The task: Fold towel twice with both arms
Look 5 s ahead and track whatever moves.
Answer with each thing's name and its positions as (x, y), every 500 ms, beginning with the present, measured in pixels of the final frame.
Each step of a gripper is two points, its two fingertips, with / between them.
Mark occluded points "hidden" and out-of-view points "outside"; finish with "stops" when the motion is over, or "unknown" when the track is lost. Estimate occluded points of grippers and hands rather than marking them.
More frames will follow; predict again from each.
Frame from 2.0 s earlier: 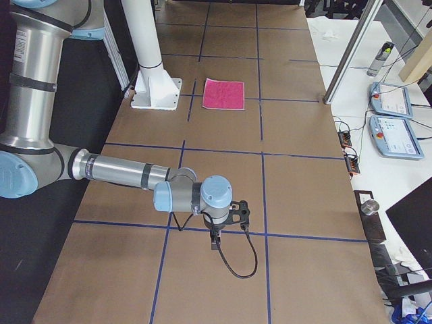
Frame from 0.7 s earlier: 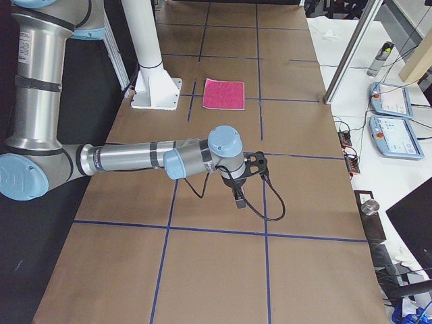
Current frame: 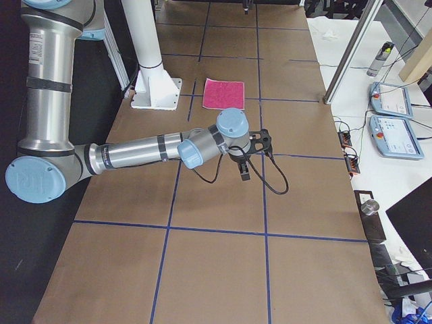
robot's left gripper: (250, 11)/(246, 16) (241, 32)/(239, 38) (226, 56)/(225, 61) (213, 66)/(214, 73) (211, 73)/(212, 78) (207, 77)/(208, 82) stops
robot's right gripper: (242, 153)/(246, 175) (238, 130)/(240, 149) (229, 115)/(228, 132) (220, 104)/(217, 117) (212, 94)/(207, 104) (209, 93)/(205, 103) (209, 93)/(204, 102) (208, 95)/(203, 104) (207, 100)/(203, 108) stops

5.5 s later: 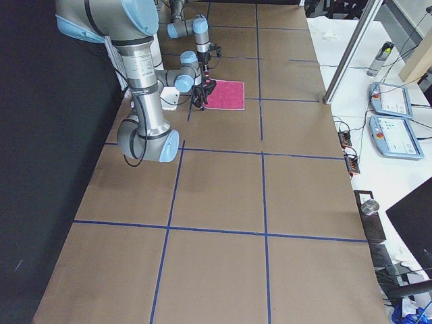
robot's left gripper: (207, 80)/(207, 80) (207, 80)/(207, 80) (207, 80)/(207, 80) (206, 77)/(206, 77) (202, 68)/(202, 68) (207, 69)/(207, 69) (218, 76)/(218, 76) (225, 80)/(225, 80) (229, 79)/(229, 81) (233, 72)/(233, 80) (231, 70)/(230, 78)
robot's right gripper: (206, 105)/(203, 110) (205, 105)/(203, 109) (203, 106)/(203, 107) (205, 100)/(205, 100) (202, 88)/(202, 88) (204, 94)/(204, 94) (214, 100)/(214, 100) (220, 103)/(220, 103) (227, 103)/(226, 103) (235, 99)/(233, 107) (244, 100)/(243, 113)

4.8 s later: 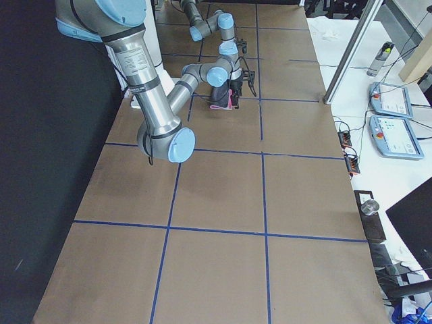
robot's left gripper: (233, 70)/(232, 78) (226, 73)/(226, 79) (219, 79)/(220, 83) (217, 81)/(218, 84) (217, 81)/(217, 85) (217, 83)/(217, 84) (216, 83)/(216, 84) (216, 85)/(217, 85) (219, 91)/(219, 91) (222, 99)/(222, 99) (223, 103)/(223, 103)
robot's right gripper: (240, 97)/(237, 108) (249, 108)/(249, 121) (251, 113)/(253, 126) (251, 113)/(253, 127) (251, 113)/(253, 127) (251, 113)/(253, 127) (252, 114)/(253, 127) (254, 121)/(256, 136) (255, 127)/(257, 142) (255, 130)/(257, 146) (255, 131)/(258, 146)

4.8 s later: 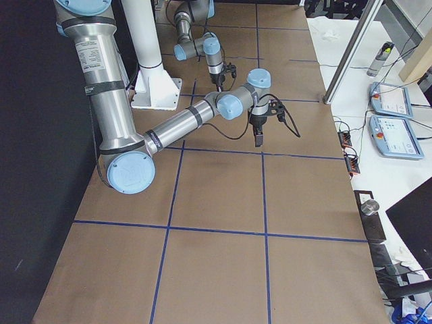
robot's left gripper: (223, 102)/(223, 102) (222, 103)/(222, 104) (222, 104)/(222, 105) (223, 103)/(223, 107) (226, 95)/(226, 105) (233, 71)/(231, 80) (242, 38)/(236, 46) (245, 9)/(240, 14) outside/(235, 1) outside outside
robot's right gripper: (255, 131)/(257, 146) (255, 131)/(258, 146) (256, 131)/(258, 146) (256, 131)/(258, 146) (255, 131)/(258, 146) (257, 135)/(261, 151) (250, 165)/(257, 183) (230, 203)/(234, 226) (222, 217)/(222, 241) (220, 216)/(220, 240) (219, 213)/(219, 237)

